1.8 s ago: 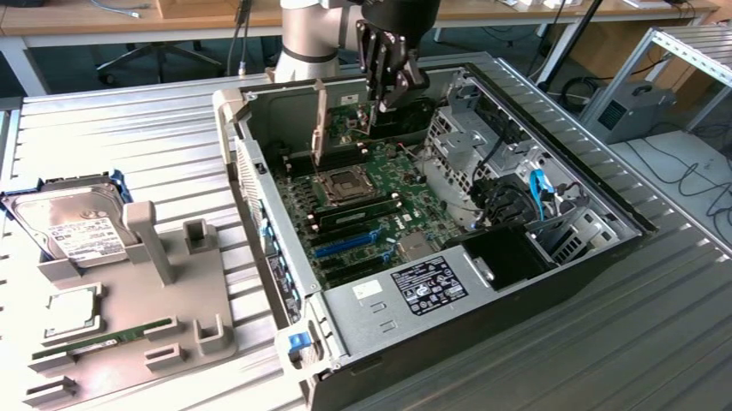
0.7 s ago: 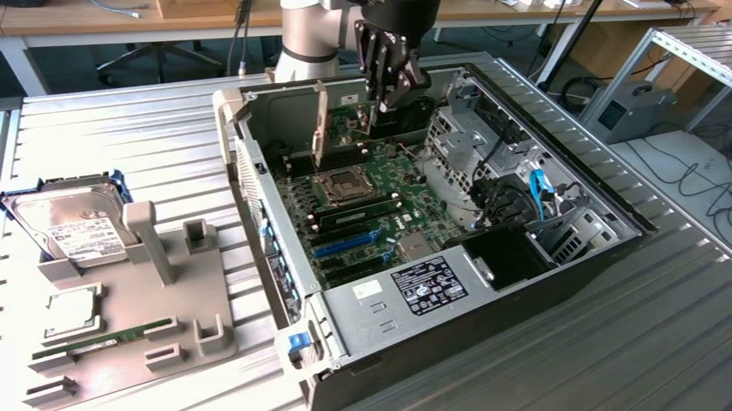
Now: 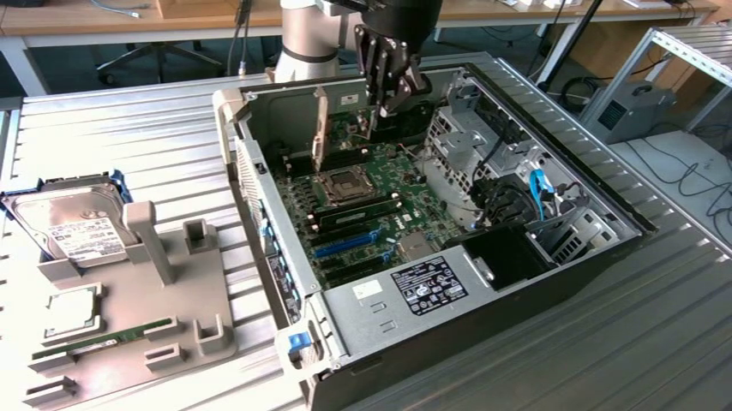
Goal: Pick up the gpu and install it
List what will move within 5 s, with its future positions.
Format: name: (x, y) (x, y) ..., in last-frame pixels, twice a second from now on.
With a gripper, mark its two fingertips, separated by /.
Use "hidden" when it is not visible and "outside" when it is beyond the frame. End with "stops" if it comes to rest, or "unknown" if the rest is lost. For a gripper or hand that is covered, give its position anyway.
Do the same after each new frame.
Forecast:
graphics card with metal bracket: (375, 129) (374, 132) (374, 135) (373, 137) (372, 139) (372, 141) (371, 142) stops
gripper: (374, 117)/(380, 126) (374, 120)/(380, 129) (373, 122)/(379, 131) (372, 125)/(378, 133) (372, 126)/(377, 135) (371, 127)/(377, 136) (369, 130)/(375, 139) stops

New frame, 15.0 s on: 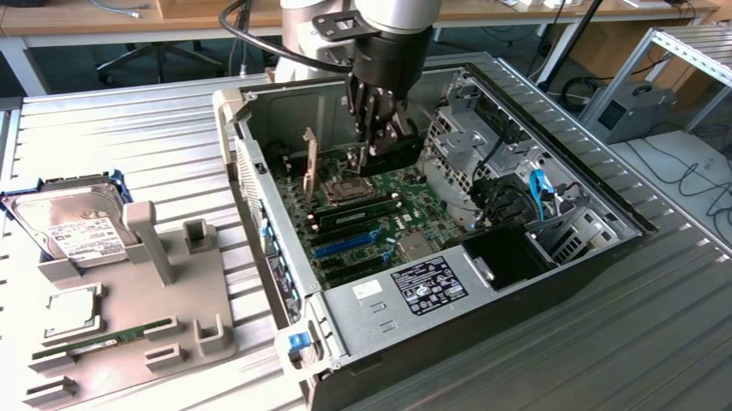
graphics card with metal bracket: (366, 167) (367, 169) (368, 171) (368, 174) (369, 175) (370, 176) (371, 177) stops
gripper: (365, 152)/(370, 161) (366, 155)/(371, 164) (367, 156)/(372, 166) (367, 158)/(373, 167) (368, 159)/(374, 169) (369, 161)/(375, 170) stops

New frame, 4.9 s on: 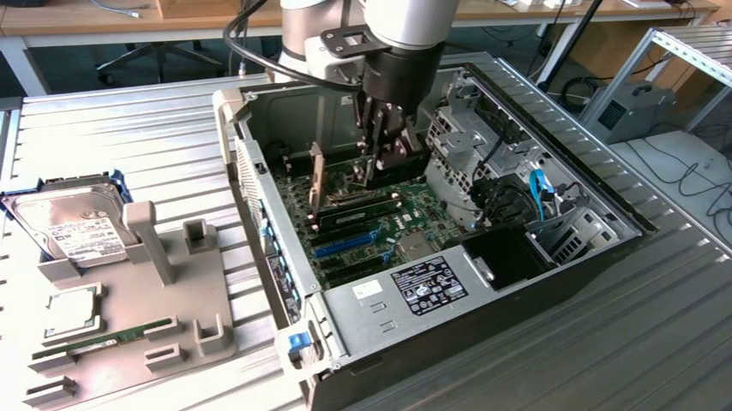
graphics card with metal bracket: (372, 182) (372, 183) (373, 184) (374, 184) (374, 186) (375, 187) (375, 188) (376, 188) (376, 189) (376, 190) (380, 198)

